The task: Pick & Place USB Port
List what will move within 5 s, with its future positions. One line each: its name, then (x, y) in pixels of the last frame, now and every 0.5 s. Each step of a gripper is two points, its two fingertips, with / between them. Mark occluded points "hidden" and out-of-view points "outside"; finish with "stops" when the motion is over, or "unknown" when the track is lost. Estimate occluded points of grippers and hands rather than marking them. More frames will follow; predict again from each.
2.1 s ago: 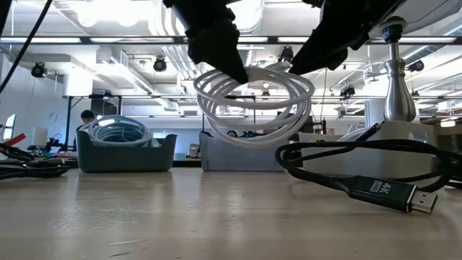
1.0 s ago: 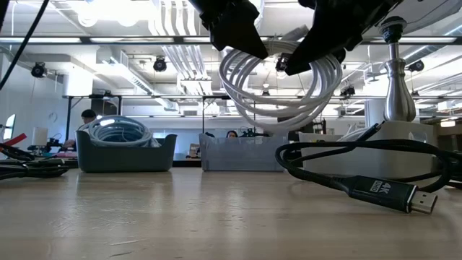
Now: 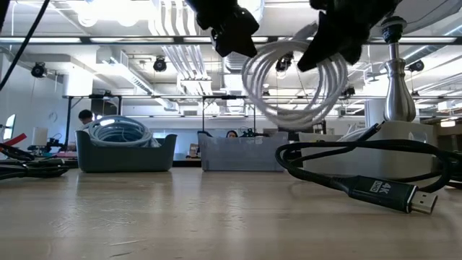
white coiled cable: (295, 81) (346, 101) (364, 115) (362, 124) (365, 132) (367, 139) stops
black bundled cable: (32, 169) (32, 169) (32, 169) (32, 169) (32, 169) (32, 169) (32, 169) (34, 170) (45, 173) (116, 156) (187, 140)
robot's left gripper: (245, 42)/(252, 51) (226, 44)/(231, 53) (170, 23)/(175, 24) (155, 60)/(159, 61) (151, 70)/(155, 72) (125, 96)/(127, 95) (48, 144)/(56, 146) (34, 168)/(44, 170) (62, 174)/(69, 174) (191, 77)/(191, 76) (238, 70)/(238, 70)
robot's right gripper: (299, 68)/(300, 69) (366, 93)/(366, 93) (359, 112)/(360, 113) (368, 117)/(371, 118) (388, 101)/(393, 101) (377, 92)/(379, 96) (355, 75)/(355, 81) (356, 79)/(357, 84) (356, 79)/(357, 84) (355, 77)/(355, 82) (350, 72)/(350, 78)

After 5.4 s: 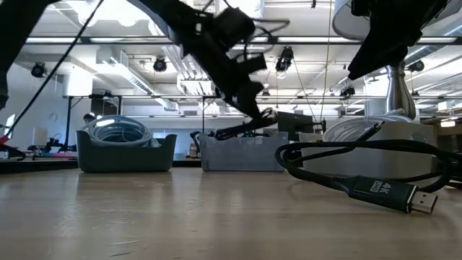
black bundled cable: (244, 126) (244, 153) (243, 160) stops
black HDMI cable: (369, 169) (369, 169) (369, 169) (369, 169) (369, 170) (368, 170) (355, 153) (316, 122) (241, 89) (244, 124) (245, 147)
robot's left gripper: (258, 118)/(259, 118) (246, 143)/(248, 147) (247, 102)/(251, 104) (231, 70)/(235, 68) (219, 93)/(222, 92) (225, 87)/(228, 86) (227, 85)/(231, 84) (222, 76)/(225, 75) (191, 36)/(193, 32) (184, 49)/(186, 46) (178, 65)/(179, 62)
robot's right gripper: (350, 71)/(350, 78) (350, 74)/(350, 81) (339, 59)/(338, 72) (337, 101)/(337, 111) (325, 130)/(326, 136) (316, 159)/(317, 159) (319, 163)/(319, 162) (276, 107)/(276, 107) (227, 74)/(227, 74) (235, 113)/(235, 113) (234, 132)/(235, 130)

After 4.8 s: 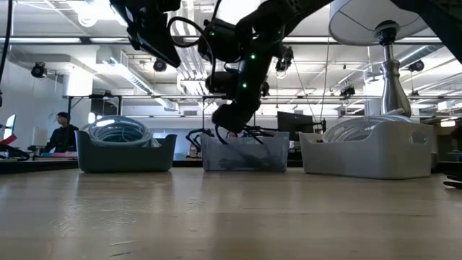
black cable with red strap: (455, 181) (455, 181) (455, 181) (455, 181) (455, 181) (449, 180) (441, 179) (385, 132) (286, 78) (261, 81) (258, 103)
robot's left gripper: (178, 64)/(179, 61) (178, 65)/(179, 62) (176, 68)/(178, 66) (176, 70)/(178, 67) (190, 58)/(192, 55) (195, 53)/(196, 50) stops
robot's right gripper: (235, 130)/(235, 129) (229, 128)/(233, 124) (234, 113)/(237, 108) (312, 85)/(313, 83) outside outside outside (395, 124)/(395, 125) (267, 61)/(267, 61) (259, 66)/(259, 66) (253, 104)/(253, 103)

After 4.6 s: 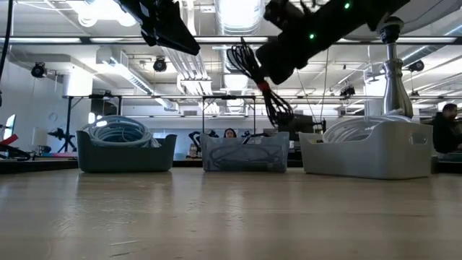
black cable with red strap: (261, 84) (258, 107) (252, 130) (248, 139) stops
robot's left gripper: (196, 51)/(198, 48) (197, 51)/(198, 48) (194, 58)/(196, 55) (195, 61)/(196, 58) (197, 43)/(197, 39) (167, 19)/(167, 15) (141, 35)/(141, 32) (127, 49)/(126, 46) (119, 56)/(118, 54) (118, 72)/(115, 71) (118, 74)/(115, 72)
robot's right gripper: (257, 74)/(257, 74) (253, 107)/(253, 107) (258, 102)/(263, 99) (259, 96)/(263, 94) (276, 30)/(278, 30) (334, 13)/(332, 14) (349, 19)/(347, 21) (363, 20)/(360, 22) (382, 10)/(378, 12) (381, 11)/(377, 13) (380, 18)/(377, 19)

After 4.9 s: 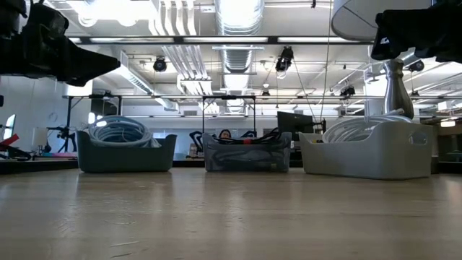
robot's right gripper: (381, 16)/(377, 17) (380, 18)/(377, 19) (378, 42)/(375, 44) (395, 46)/(392, 48) (396, 55)/(392, 56) stops

